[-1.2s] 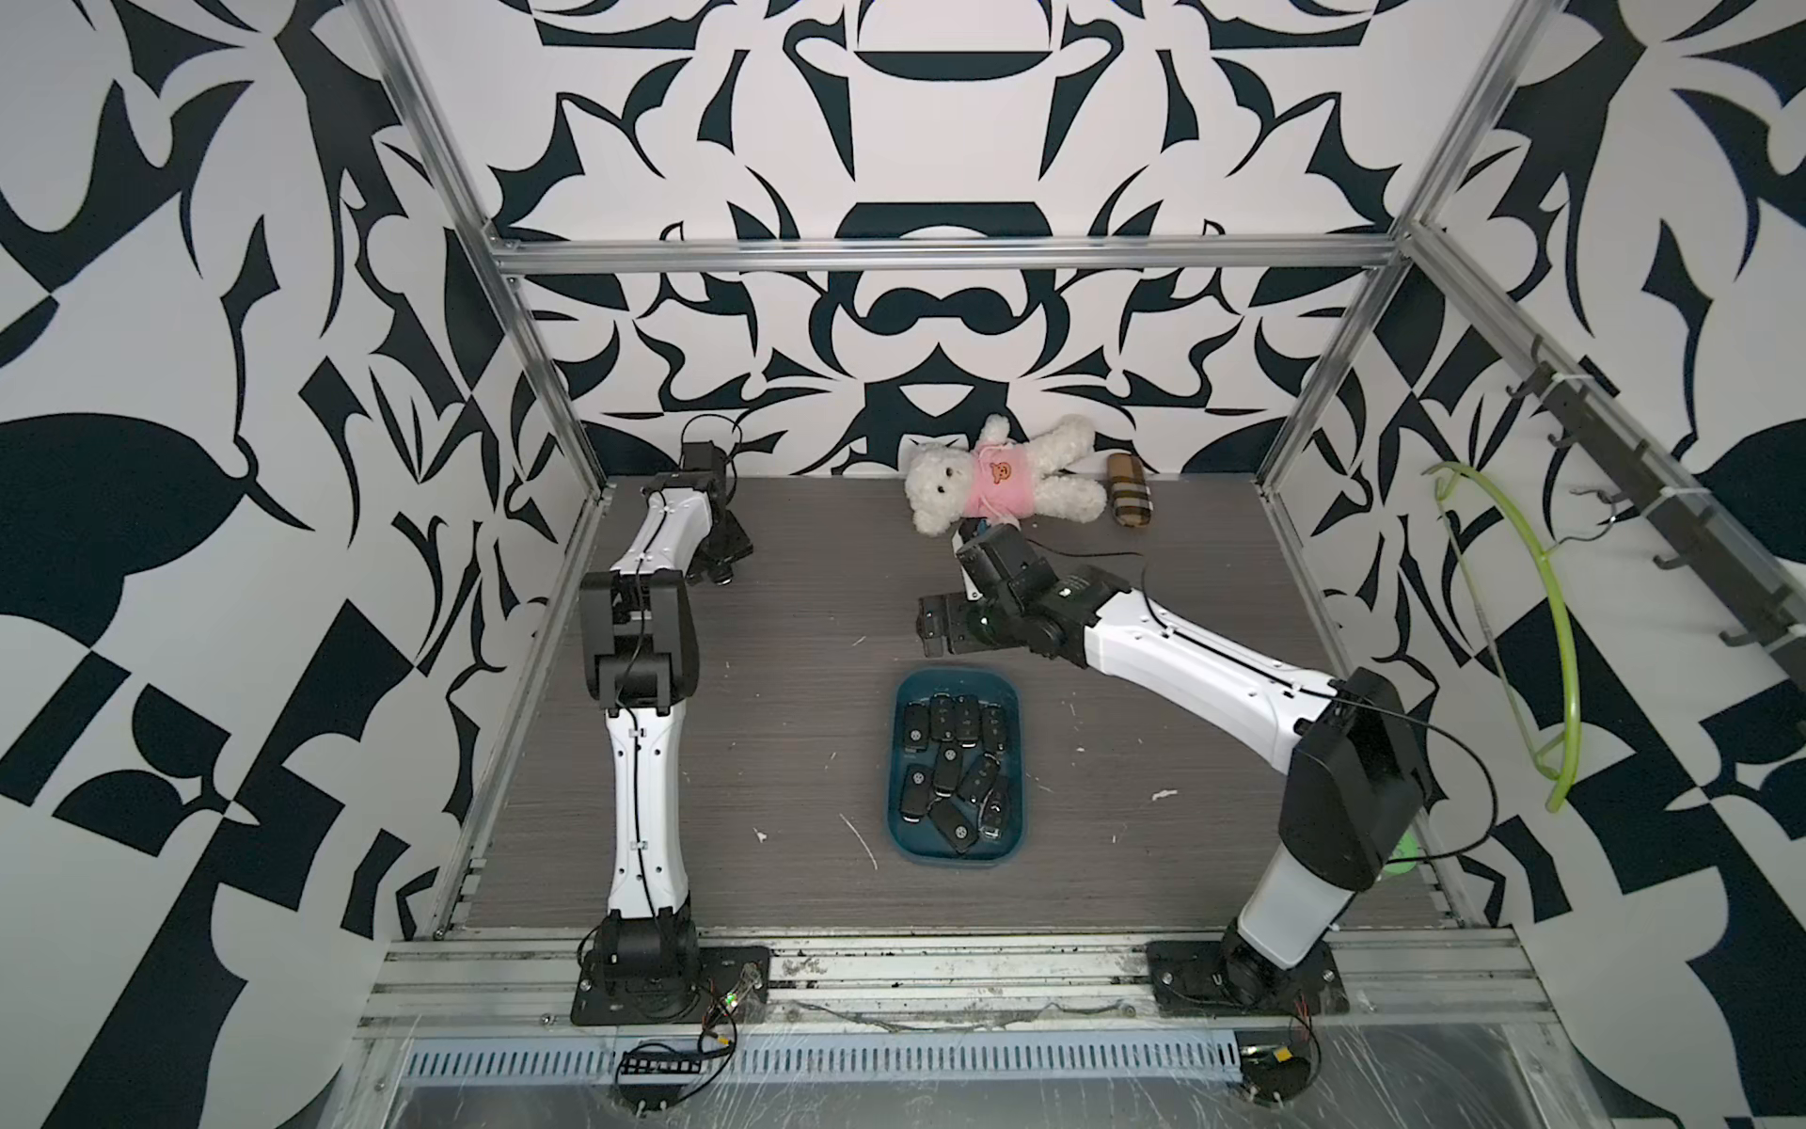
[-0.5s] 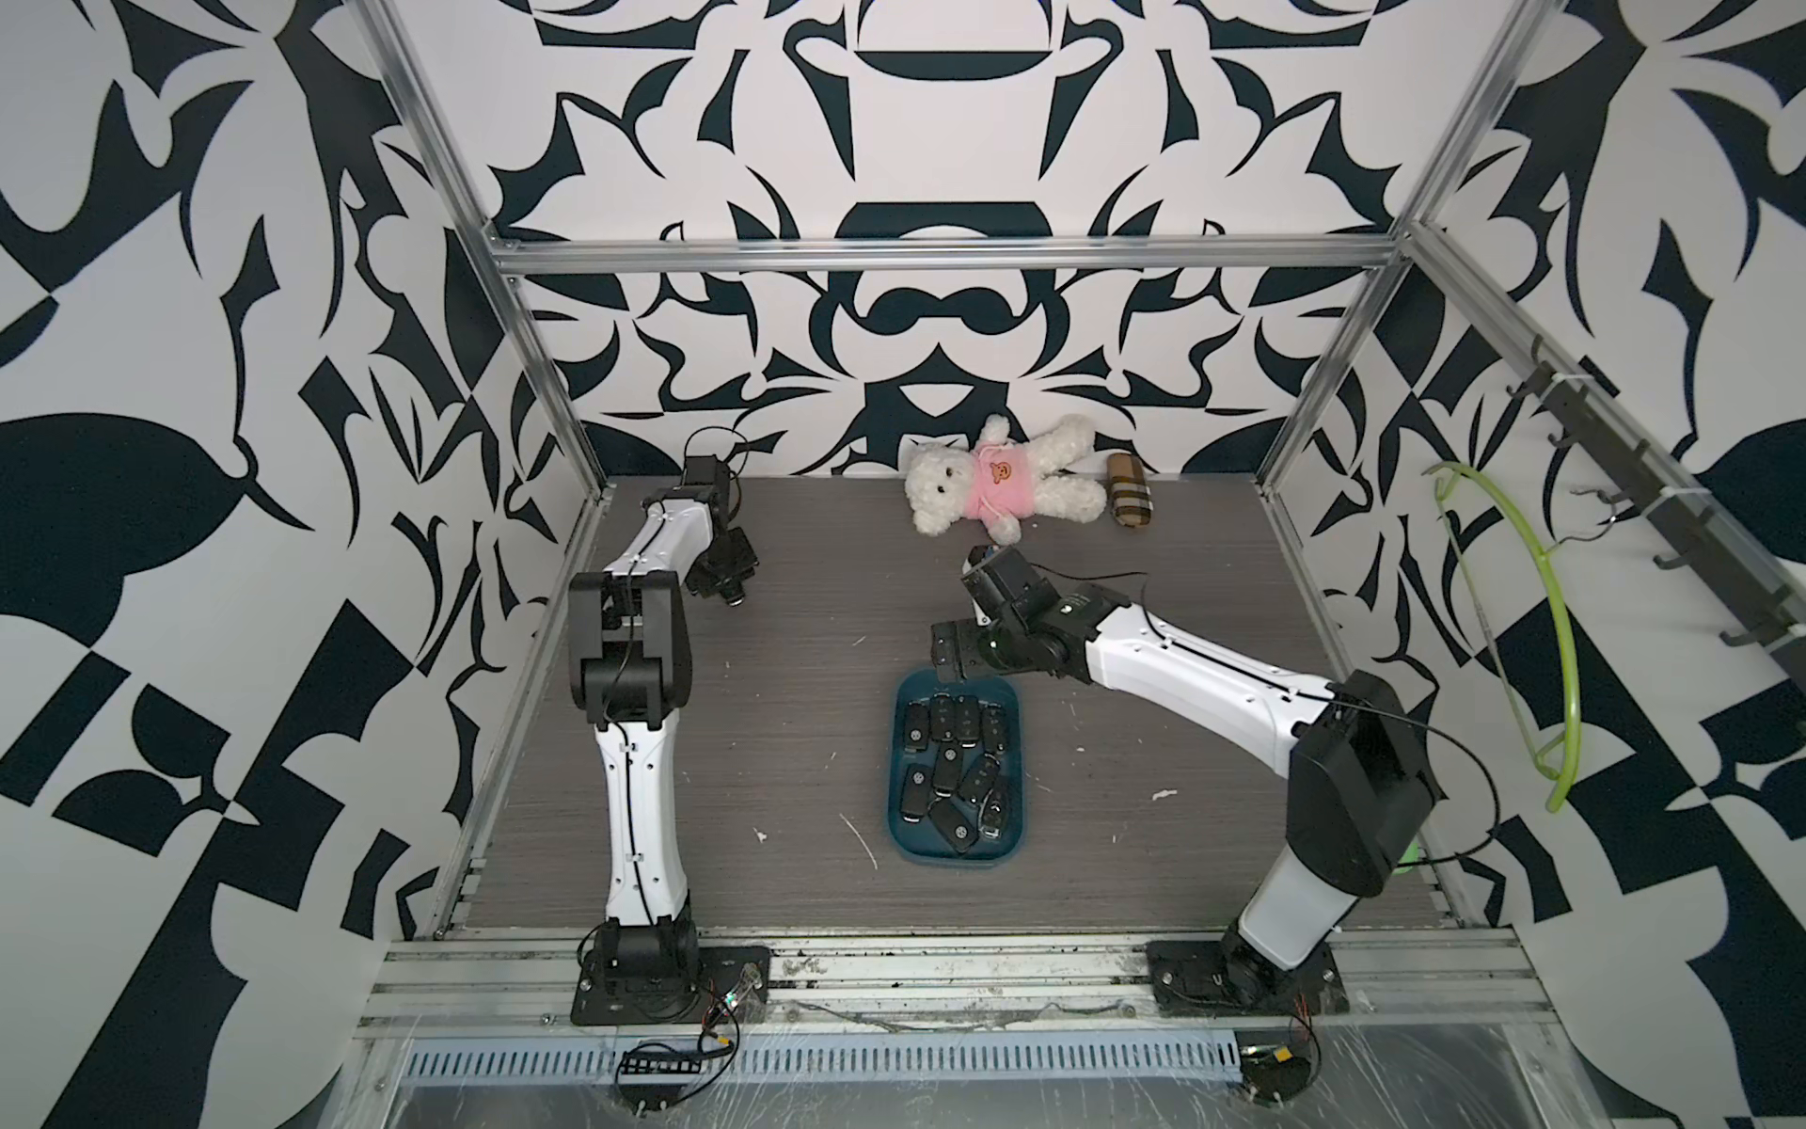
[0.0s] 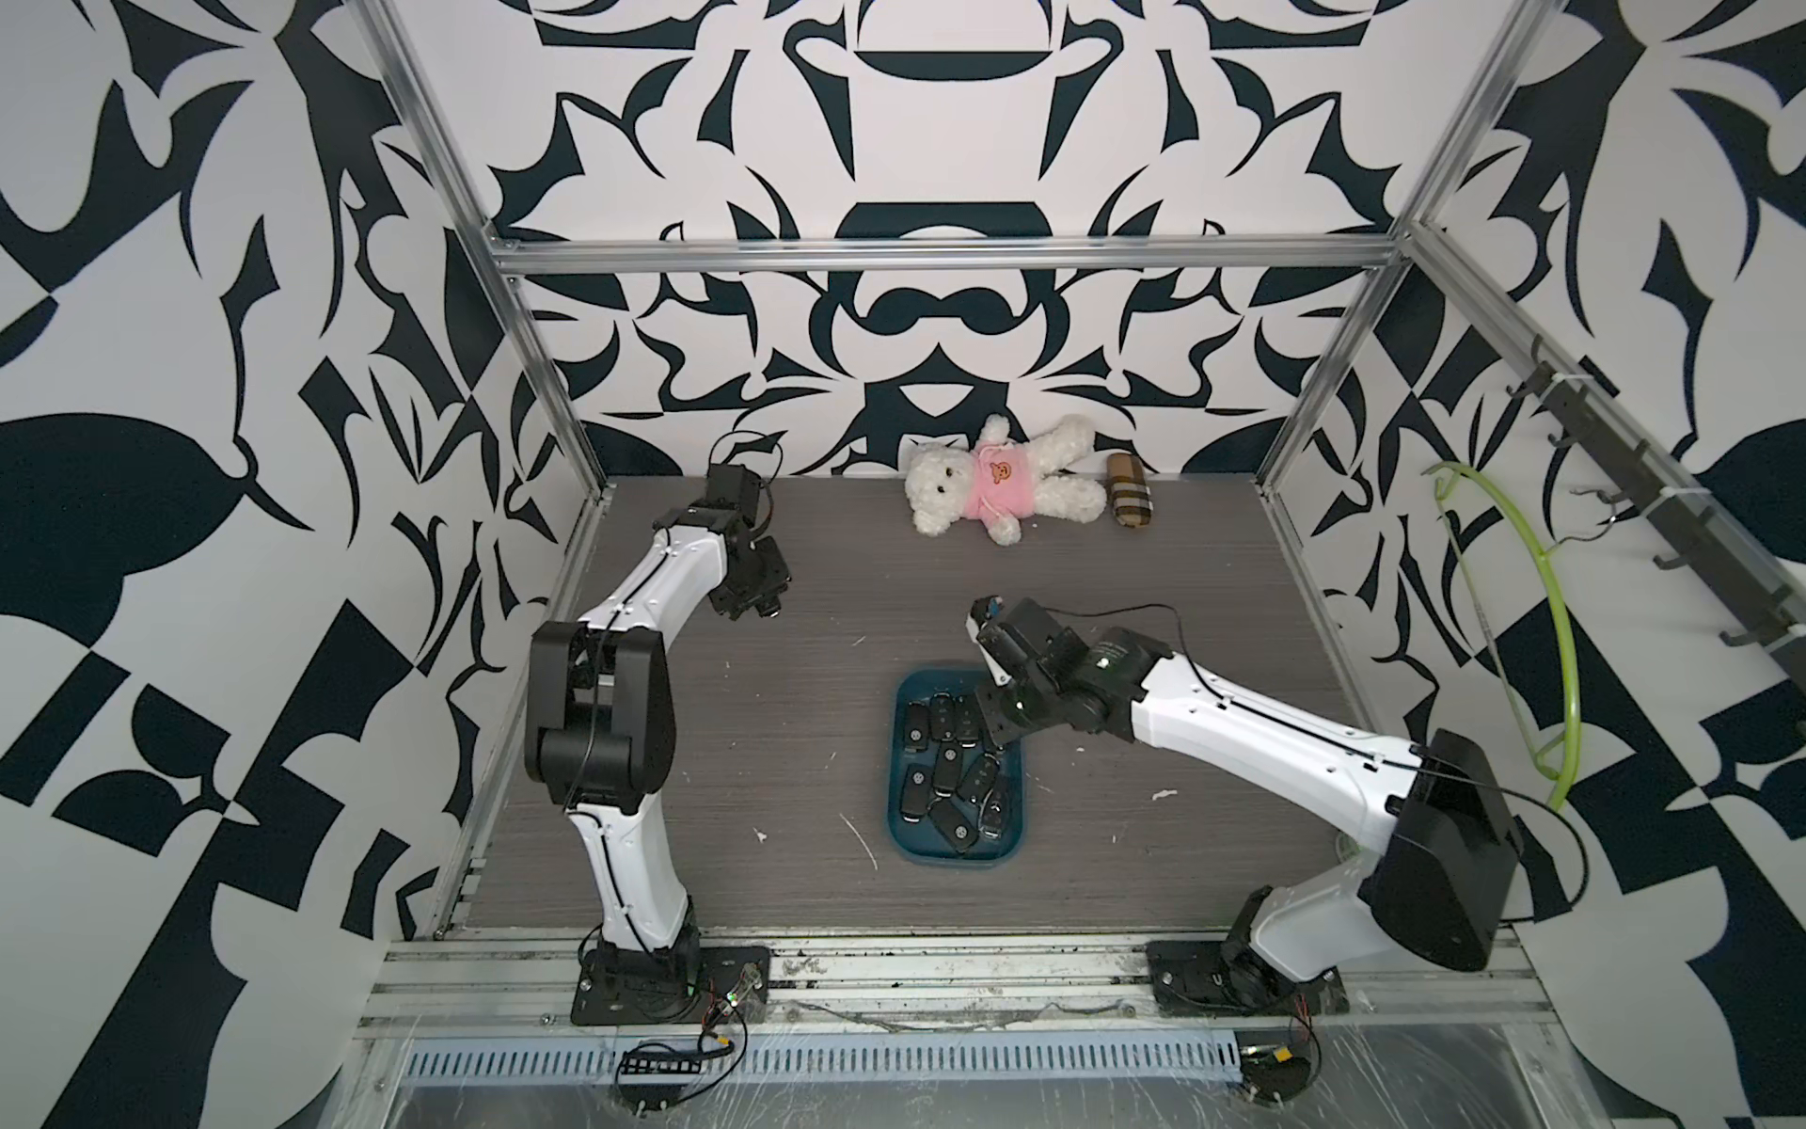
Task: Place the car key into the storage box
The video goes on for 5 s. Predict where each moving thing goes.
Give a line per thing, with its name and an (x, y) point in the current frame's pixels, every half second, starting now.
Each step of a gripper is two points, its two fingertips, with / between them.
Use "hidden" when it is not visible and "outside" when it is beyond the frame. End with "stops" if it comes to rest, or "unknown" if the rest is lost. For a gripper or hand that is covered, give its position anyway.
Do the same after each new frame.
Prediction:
black car key: (762, 607) (773, 627) (773, 627) (773, 628) (777, 632) (807, 657) (877, 727) hidden hidden hidden (959, 852)
robot's left gripper: (754, 597)/(776, 587) (765, 617)/(788, 605) (765, 614)/(788, 602) (765, 619)/(788, 606) (767, 619)/(791, 607) (796, 636)/(820, 625) (869, 707)/(896, 700) (929, 805)/(957, 803) (951, 837)/(980, 837) (945, 847)/(973, 849) (943, 835)/(991, 839)
robot's right gripper: (972, 711)/(990, 705) (973, 793)/(974, 793) (964, 827)/(964, 826) (951, 849)/(952, 849) (950, 854)/(950, 854) (960, 813)/(960, 813) (1001, 748)/(1042, 737) (1030, 738)/(1098, 726) (1046, 749)/(1114, 738) stops

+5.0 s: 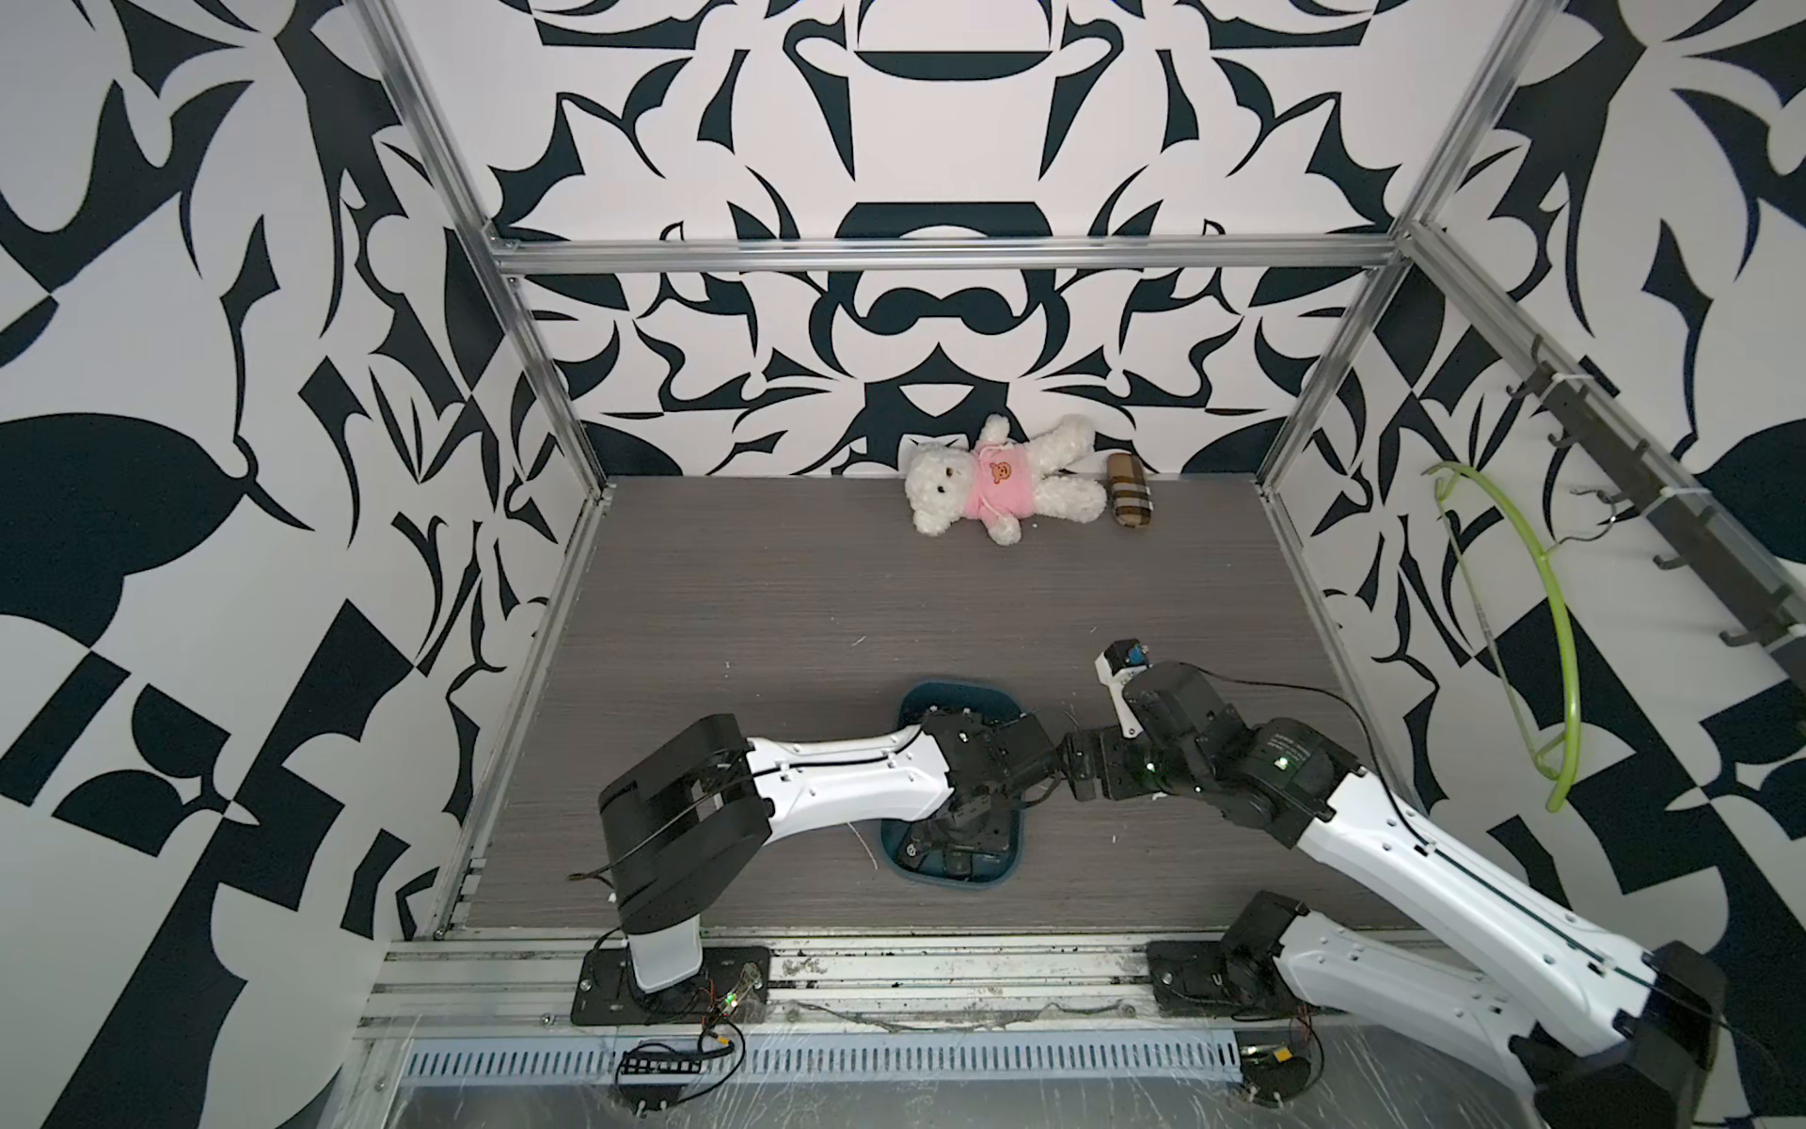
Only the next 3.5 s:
robot's left gripper: (943, 835)/(991, 839) (908, 767)/(988, 768) (744, 662)/(820, 641) (603, 675)/(674, 647) (618, 662)/(687, 636) (654, 650)/(723, 635) (668, 645)/(736, 635) (669, 645)/(737, 635)
robot's right gripper: (1050, 756)/(1119, 745) (1055, 745)/(1127, 737) (1094, 667)/(1175, 666) (1154, 625)/(1230, 637) (1165, 608)/(1238, 622) (1163, 648)/(1235, 660) stops

